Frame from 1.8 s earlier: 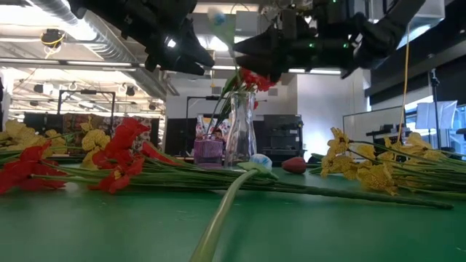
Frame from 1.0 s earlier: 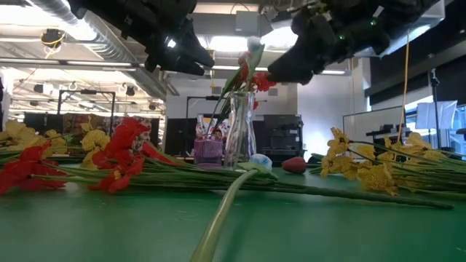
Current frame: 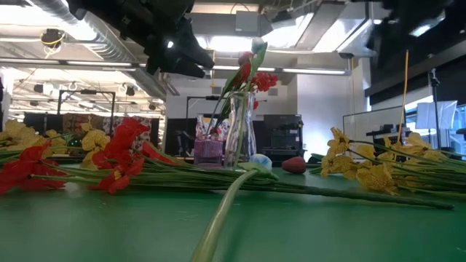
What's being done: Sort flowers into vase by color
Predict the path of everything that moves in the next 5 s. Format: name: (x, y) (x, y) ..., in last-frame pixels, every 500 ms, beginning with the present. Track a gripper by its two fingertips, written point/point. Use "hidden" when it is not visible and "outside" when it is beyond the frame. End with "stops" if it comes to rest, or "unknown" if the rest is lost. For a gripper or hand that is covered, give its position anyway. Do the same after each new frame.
yellow flower bunch: (400, 166) (400, 166) (400, 166) (400, 166) (400, 166) (397, 166) (392, 165) (387, 160) (362, 84) hidden hidden
robot's right gripper: (399, 41)/(380, 68) (448, 88)/(439, 107) outside outside outside outside outside outside (455, 129)/(454, 129) outside outside

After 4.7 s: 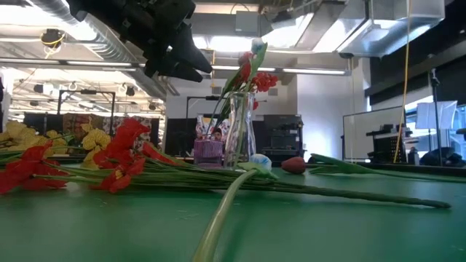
yellow flower bunch: hidden hidden (255, 4) (247, 25) (247, 40) (244, 54) (241, 67) stops
robot's left gripper: (202, 79)/(210, 71) (201, 80)/(209, 72) (197, 85)/(206, 77) (198, 84)/(206, 77) (198, 84)/(206, 77) (197, 86)/(205, 78) (196, 86)/(205, 79) (196, 87)/(205, 78) (186, 93)/(193, 86) (150, 66)/(157, 48) (27, 47)/(25, 13)
robot's right gripper: outside outside (255, 6)/(255, 7) (244, 38)/(244, 38) (244, 51)/(245, 53) (243, 49)/(245, 55) (244, 46)/(247, 56) (257, 33)/(257, 48) (280, 26)/(275, 40) (315, 19)/(308, 31) (332, 31)/(324, 39)

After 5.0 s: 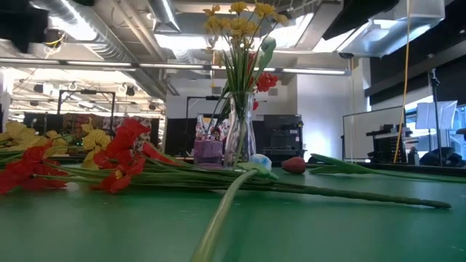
yellow flower bunch: (40, 148) (40, 148) (40, 148) (40, 148) (63, 115) (92, 74) (120, 33) hidden hidden hidden hidden
robot's left gripper: (27, 47)/(25, 13) outside outside outside outside outside (103, 52)/(103, 51) outside outside outside outside
robot's right gripper: (332, 31)/(324, 39) (332, 31)/(325, 39) (332, 31)/(325, 39) (332, 31)/(325, 39) (331, 31)/(324, 39) (331, 31)/(324, 39) (331, 30)/(324, 38) outside/(304, 1) outside outside outside

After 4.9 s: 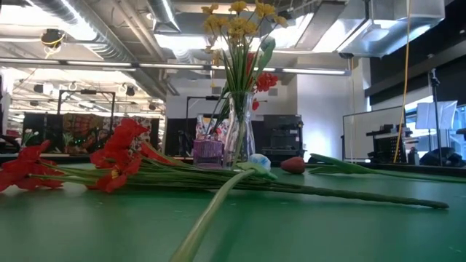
yellow flower bunch: hidden hidden hidden hidden (312, 6) (302, 13) (278, 19) (259, 35) (250, 48) (246, 61) (244, 69)
robot's left gripper: outside outside outside outside outside outside (191, 2)/outside (192, 3)/outside (192, 3)/outside (191, 3)/outside (191, 7)/outside
robot's right gripper: outside outside outside outside outside (297, 25)/(297, 25) (272, 26)/(272, 27) (248, 42)/(248, 42) (245, 58)/(245, 59) (244, 65)/(244, 67) (246, 67)/(246, 74)

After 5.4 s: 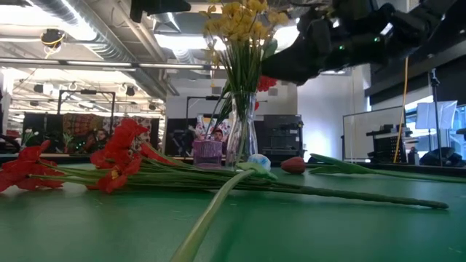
red tulip: (358, 170) (358, 170) (358, 170) (358, 170) (358, 170) (357, 166) (347, 136) (327, 64) (313, 25) hidden hidden
robot's left gripper: (191, 7)/outside (189, 14)/(195, 2) (178, 6)/outside (171, 33)/(176, 20) (172, 43)/(177, 32) (172, 43)/(177, 32) (172, 42)/(177, 31) (182, 18)/(188, 8) outside outside outside
robot's right gripper: (261, 63)/(260, 72) (292, 73)/(291, 81) (315, 69)/(311, 84) (341, 103)/(337, 107) (377, 172)/(378, 168) (383, 183)/(383, 181) (360, 146)/(360, 146) (331, 70)/(331, 70) outside outside outside

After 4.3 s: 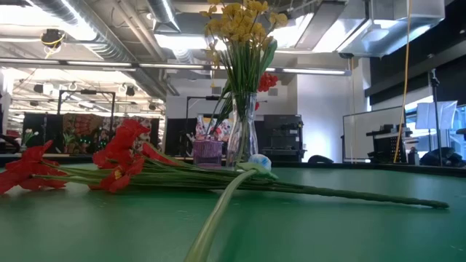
red tulip: hidden hidden hidden hidden hidden hidden hidden (213, 9) (213, 16) (213, 32) (211, 52)
robot's left gripper: outside outside outside outside outside outside outside outside outside (216, 41)/(217, 41) (215, 57)/(215, 56)
robot's right gripper: outside outside outside outside outside outside outside outside outside/(305, 3) (304, 28)/(309, 34) (309, 49)/(314, 53)

